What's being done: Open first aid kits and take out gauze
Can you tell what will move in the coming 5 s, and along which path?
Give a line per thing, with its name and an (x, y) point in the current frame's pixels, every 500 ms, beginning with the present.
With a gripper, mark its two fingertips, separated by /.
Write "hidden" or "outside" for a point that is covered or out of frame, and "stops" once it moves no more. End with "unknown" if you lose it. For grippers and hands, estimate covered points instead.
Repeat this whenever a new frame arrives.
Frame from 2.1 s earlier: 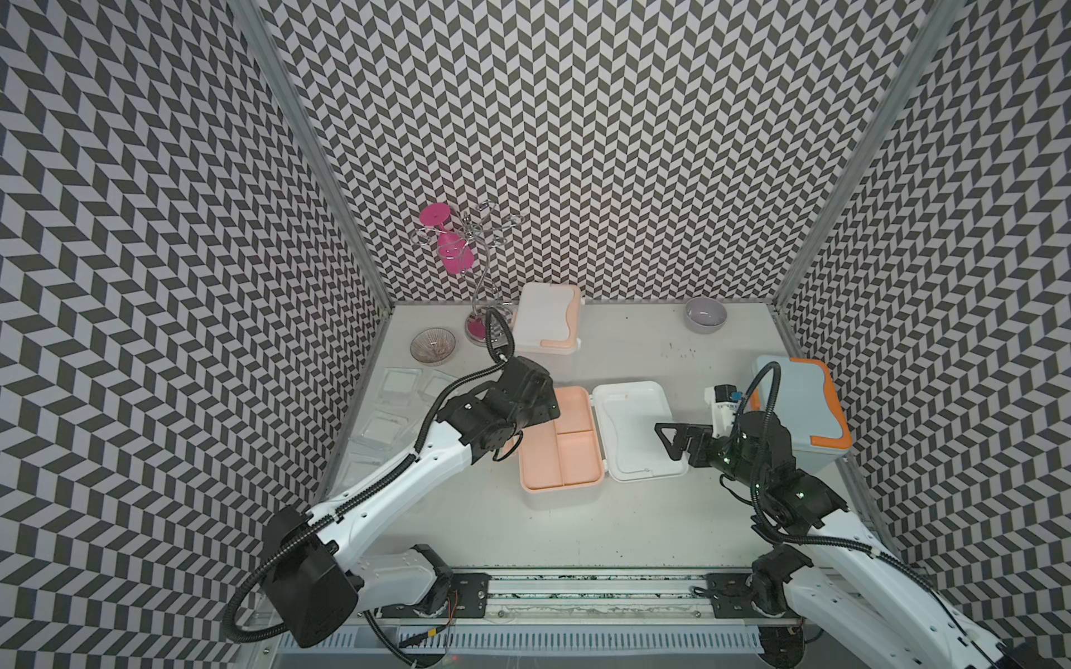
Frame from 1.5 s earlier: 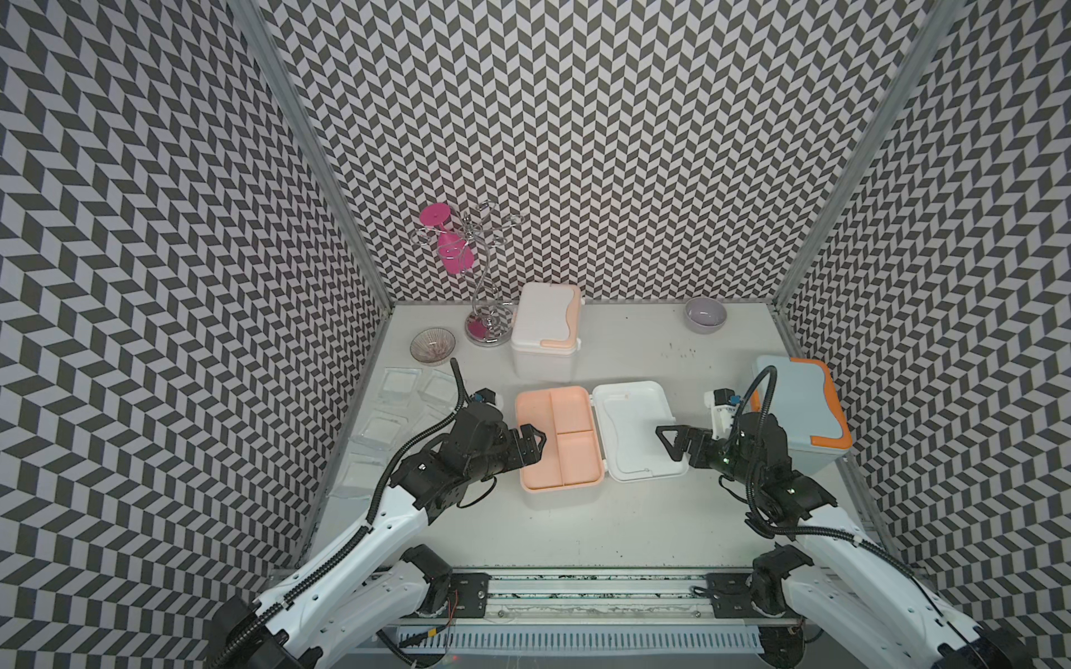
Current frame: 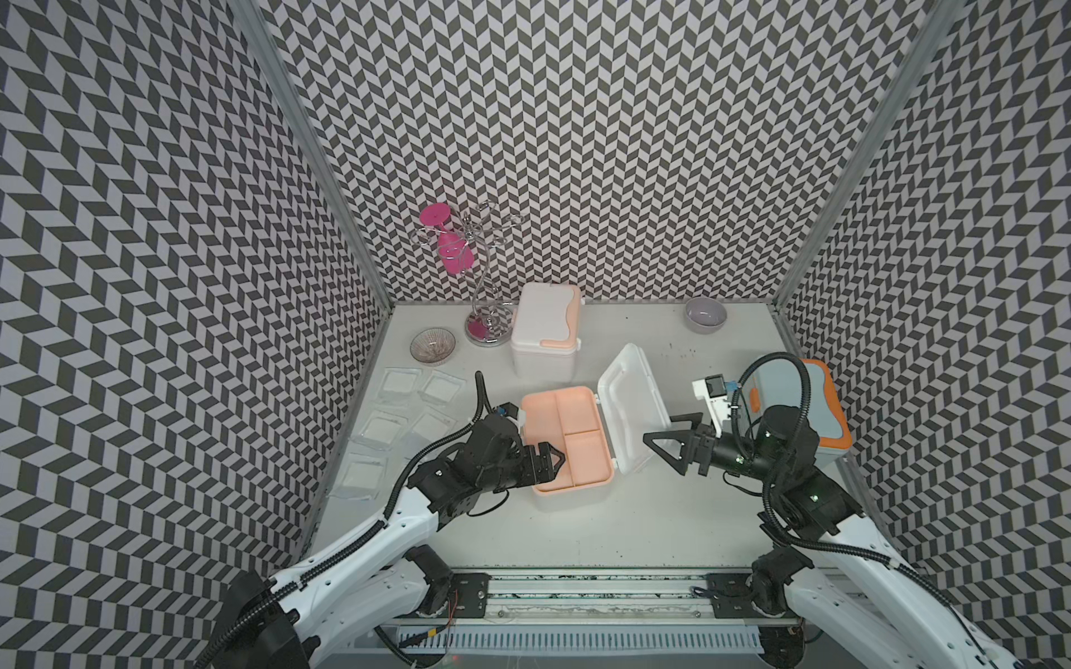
robot's left gripper: (531, 465)/(564, 459) (551, 460)/(582, 457) (533, 444)/(562, 441) (508, 442)/(540, 433) (519, 449)/(542, 437) (538, 457)/(553, 446) (555, 457)/(567, 446) (554, 449)/(565, 440) (547, 446)/(558, 436) (542, 445)/(553, 435) (535, 439)/(548, 429)
robot's right gripper: (644, 438)/(655, 423) (622, 465)/(630, 441) (613, 457)/(625, 434) (577, 476)/(598, 457) (597, 426)/(631, 413) (603, 430)/(637, 420) (599, 437)/(631, 426) (597, 442)/(629, 431) stops

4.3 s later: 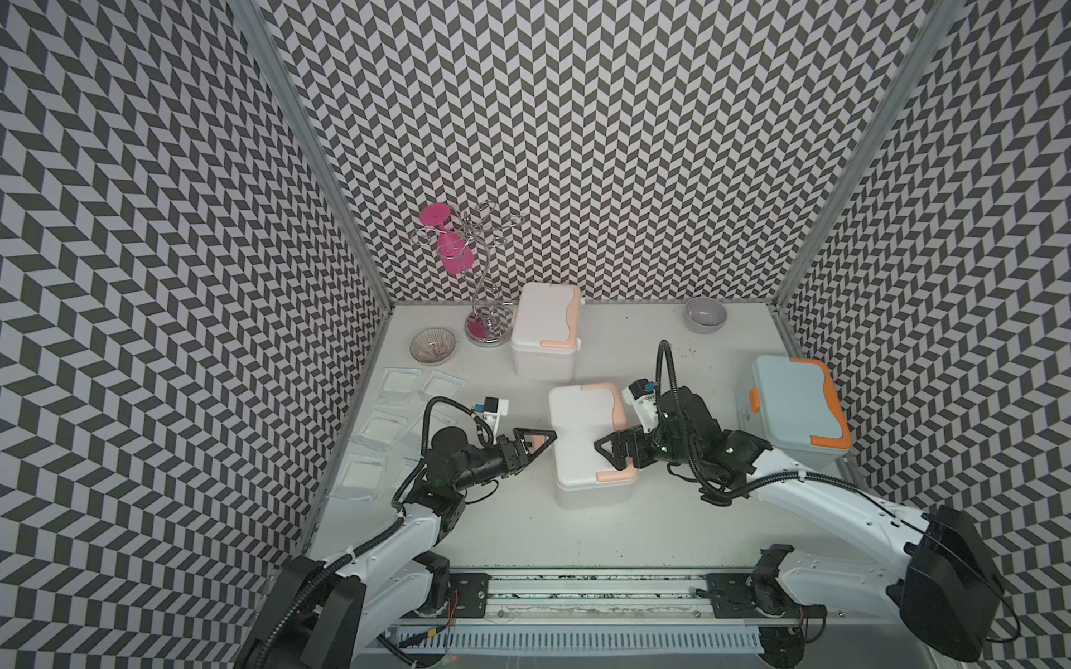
robot's left gripper: (545, 446)/(556, 436) (536, 442)/(548, 432) (537, 444)/(551, 431) (544, 438)/(558, 426) (539, 433)/(556, 422) (534, 424)/(550, 417) (538, 429)/(553, 424) (540, 430)/(555, 425) (542, 425)/(558, 420) (539, 432)/(561, 425) (546, 434)/(569, 428)

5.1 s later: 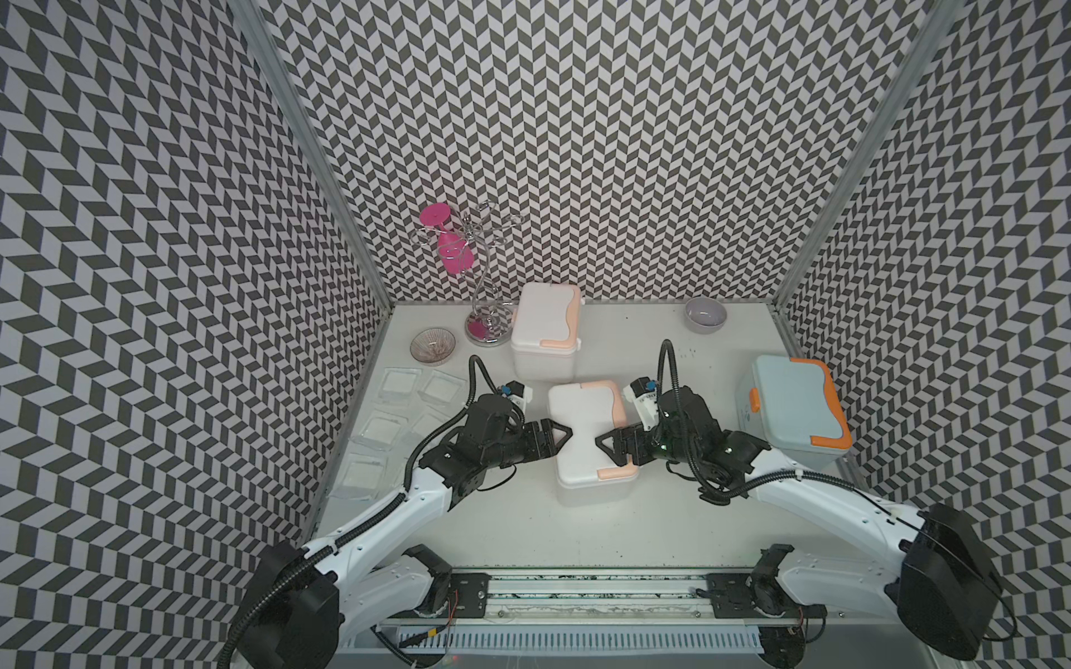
white first aid kit with peach handle: (592, 442) (621, 432) (650, 415) (650, 410) (647, 399) (644, 388) (633, 361) stops
robot's left gripper: (549, 439)/(572, 433) (580, 433)/(605, 428) (609, 411)/(635, 408) (588, 396)/(615, 395) (563, 407)/(591, 405) (552, 407)/(580, 405) (551, 411)/(580, 409) (514, 410)/(551, 410) (466, 417)/(506, 412) (414, 415)/(455, 399) (407, 410)/(448, 396)
robot's right gripper: (596, 442)/(625, 432) (620, 425)/(654, 421) (661, 395)/(698, 402) (692, 415)/(719, 423) (682, 455)/(694, 459) (660, 425)/(672, 431) (645, 393)/(660, 398) (672, 404)/(701, 407) (707, 416)/(748, 420) (723, 399)/(768, 412) (715, 386)/(761, 396)

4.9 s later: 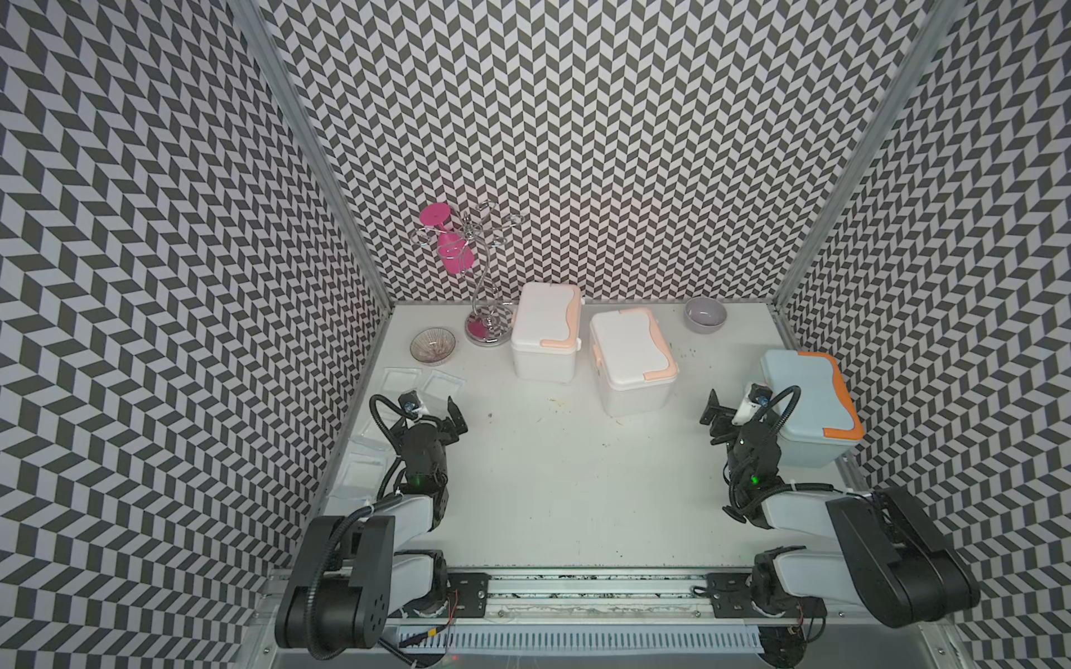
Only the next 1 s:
robot's left gripper: (407, 414)/(448, 400) (418, 396)/(460, 388) (424, 388)/(466, 383)

